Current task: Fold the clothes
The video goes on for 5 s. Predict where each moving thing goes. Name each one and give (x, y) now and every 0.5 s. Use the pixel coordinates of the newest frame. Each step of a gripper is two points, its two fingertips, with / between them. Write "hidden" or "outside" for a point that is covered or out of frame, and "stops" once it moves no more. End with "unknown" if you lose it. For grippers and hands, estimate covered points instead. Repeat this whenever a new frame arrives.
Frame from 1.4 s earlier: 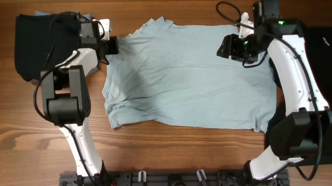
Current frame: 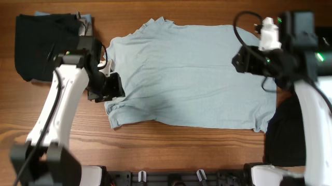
robot's left gripper: (113, 98)/(124, 96) (109, 120)/(124, 113) (111, 128)/(122, 123) (107, 131)/(120, 126) (110, 122)/(115, 119) (113, 115)/(113, 115) (107, 95)/(112, 93) (103, 121)/(115, 113) (115, 118)/(115, 118) (107, 101)/(113, 97) (107, 125)/(117, 118)
robot's right gripper: (234, 62)/(252, 64) (243, 67)/(265, 71) (242, 68)/(264, 72) (247, 67)/(270, 73) (248, 67)/(272, 73) (252, 67)/(278, 75) (266, 76)/(290, 87) (257, 76)/(280, 87) (257, 75)/(280, 86) stops

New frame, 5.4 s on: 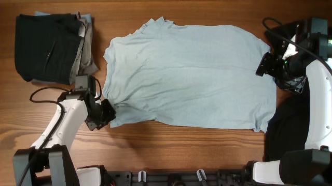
robot's left gripper: (108, 123)/(114, 118) (113, 122)/(113, 122) (110, 97)/(110, 97) (104, 110)/(115, 105) (115, 113)/(116, 113) (115, 109)/(116, 109) (109, 120)/(121, 114) (120, 123)/(124, 121) (115, 121)/(115, 121) (116, 114)/(116, 114) (116, 123)/(126, 118)
robot's right gripper: (257, 73)/(281, 85) (257, 74)/(281, 85) (270, 71)/(294, 87) (261, 87)/(281, 103) stops

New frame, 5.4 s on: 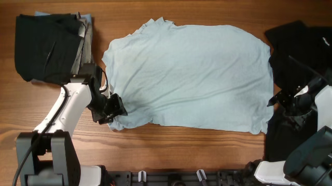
robot's left gripper: (115, 120)/(126, 115) (115, 119)/(126, 114) (115, 120)/(126, 114) (115, 120)/(127, 114) (115, 120)/(127, 114) (114, 120)/(127, 114) (114, 120)/(127, 114) (114, 120)/(127, 114) (114, 120)/(127, 114) (115, 120)/(125, 115) (114, 114)/(127, 108)
robot's right gripper: (268, 105)/(283, 122) (270, 123)/(270, 123) (278, 128)/(279, 129) (292, 124)/(292, 125) (280, 124)/(280, 124) (299, 125)/(300, 129) (282, 115)/(286, 128) (268, 122)/(273, 135) (265, 127)/(269, 137) (273, 129)/(273, 129) (293, 107)/(293, 107)

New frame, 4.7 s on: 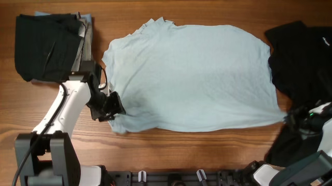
light blue t-shirt: (191, 79) (190, 79) (190, 79) (190, 79) (190, 79) (190, 79) (190, 79) (190, 78) (189, 76) (188, 72) (188, 66)
robot's left gripper: (115, 118)/(125, 113) (119, 115)/(132, 110) (119, 124)/(134, 119) (123, 125)/(132, 120) (129, 127)/(132, 126) (118, 134)/(132, 126) (114, 137)/(123, 128) (121, 132)/(122, 132) (109, 127)/(109, 127) (106, 112)/(106, 112) (106, 92)/(106, 92)
robot's right gripper: (287, 117)/(287, 117) (293, 107)/(293, 107) (293, 106)/(293, 107) (293, 106)/(293, 107) (293, 106)/(293, 106) (293, 106)/(293, 106) (293, 106)/(293, 106) (293, 106)/(293, 106) (291, 108)/(291, 109) (290, 94)/(290, 94) (293, 88)/(294, 88)

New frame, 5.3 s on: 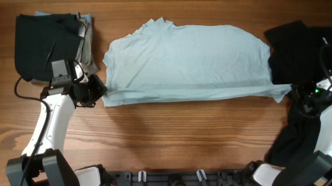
robot's left gripper: (105, 89)/(105, 89) (105, 84)/(105, 84) (105, 84)/(105, 84) (106, 82)/(106, 82) (103, 80)/(103, 80) (97, 88)/(113, 78) (119, 92)/(129, 90) (122, 90)/(130, 89) (126, 91)/(127, 91) (126, 85)/(126, 85) (127, 77)/(128, 77)
robot's right gripper: (292, 85)/(292, 85) (291, 89)/(291, 89) (289, 81)/(289, 81) (282, 75)/(282, 75) (281, 74)/(282, 75) (277, 68)/(285, 80) (265, 72)/(272, 81) (255, 72)/(264, 81) stops

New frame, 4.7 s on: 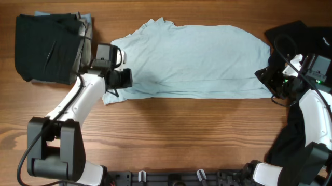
robot's left gripper: (127, 80)/(127, 80) (122, 90)/(130, 89) (122, 88)/(130, 87) (126, 89)/(126, 89) (125, 86)/(125, 86) (126, 75)/(126, 75) (128, 64)/(128, 64) (137, 60)/(137, 60) (133, 51)/(139, 50) (133, 67)/(142, 66) (137, 65)/(143, 64)

